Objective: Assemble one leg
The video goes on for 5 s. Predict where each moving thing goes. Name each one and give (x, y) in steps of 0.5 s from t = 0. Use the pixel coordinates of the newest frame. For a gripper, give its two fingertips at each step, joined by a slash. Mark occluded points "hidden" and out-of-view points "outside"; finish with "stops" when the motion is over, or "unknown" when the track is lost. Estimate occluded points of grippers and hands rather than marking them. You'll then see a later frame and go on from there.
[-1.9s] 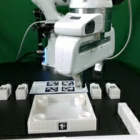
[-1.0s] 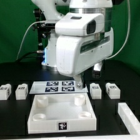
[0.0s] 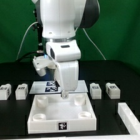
white square tabletop: (62, 113) (62, 113) (63, 113) (65, 113) (66, 114) (70, 115) (86, 120) (92, 122) (94, 123) (95, 123) (95, 123)
gripper: (64, 96)/(58, 86) (63, 102)/(59, 91) (59, 100)/(58, 92) (58, 97)/(58, 96) (58, 97)/(58, 96) (62, 99)/(62, 97) (77, 102)/(77, 101) (86, 105)/(86, 103) (86, 105)/(85, 103) (87, 111)/(84, 97) (87, 111)/(83, 97)

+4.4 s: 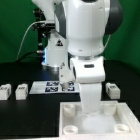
white table leg with tags: (113, 91) (113, 91) (113, 91) (113, 91) (113, 91) (113, 91) (113, 91) (113, 91) (113, 91) (114, 90) (116, 90)
gripper: (87, 110)/(84, 98) (87, 111)/(83, 97) (85, 110)/(84, 96) (96, 94)/(105, 84) (97, 91)/(115, 85) (106, 87)/(127, 84) (109, 85)/(129, 83) (108, 82)/(127, 80) (110, 87)/(130, 84) (110, 90)/(128, 87) (112, 90)/(126, 88)

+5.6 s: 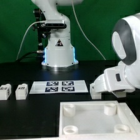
white table leg with tags: (117, 90) (117, 90) (116, 74) (116, 59) (117, 55) (119, 65) (123, 78) (127, 92) (124, 102) (122, 110) (122, 112)
gripper: (115, 89)/(123, 88) (115, 89)/(123, 88) (115, 82)/(123, 80) (106, 55)/(117, 54) (111, 49)/(122, 48) (111, 64)/(124, 62) (117, 71)/(129, 69) (121, 85)/(133, 83) (116, 97)/(129, 94) (114, 103)/(126, 100) (114, 106)/(127, 103)

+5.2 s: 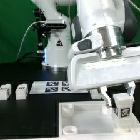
gripper: (115, 106)/(127, 104) (113, 107)/(125, 104) (106, 108)/(133, 103) (105, 108)/(133, 103) (105, 108)/(132, 102) (105, 107)/(133, 99) (105, 108)/(133, 101) (107, 109)/(132, 103) (114, 106)/(129, 106) (115, 105)/(125, 110) (118, 103)/(124, 110)

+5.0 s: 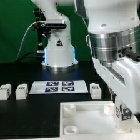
white table leg with tags: (124, 114) (124, 114) (124, 114) (125, 114) (123, 114) (122, 114) (121, 114) (122, 114) (123, 114) (123, 114) (124, 115)
gripper: (118, 103)/(124, 110) (114, 101)/(136, 114) (111, 106)/outside (109, 111)/(135, 109) (114, 110)/(129, 109) (114, 110)/(129, 111) (113, 109)/(127, 110) (114, 109)/(128, 110) (114, 110)/(128, 111) (106, 109)/(137, 111) (106, 109)/(137, 111)

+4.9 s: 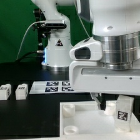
gripper: (106, 109)/(138, 111) (114, 110)/(128, 111) (115, 108)/(128, 111) (121, 106)/(124, 112) (123, 103)/(129, 115) (119, 105)/outside (109, 109)/outside (116, 109)/(134, 109) (119, 108)/(130, 112) (126, 107)/(131, 113) (117, 106)/(137, 114)

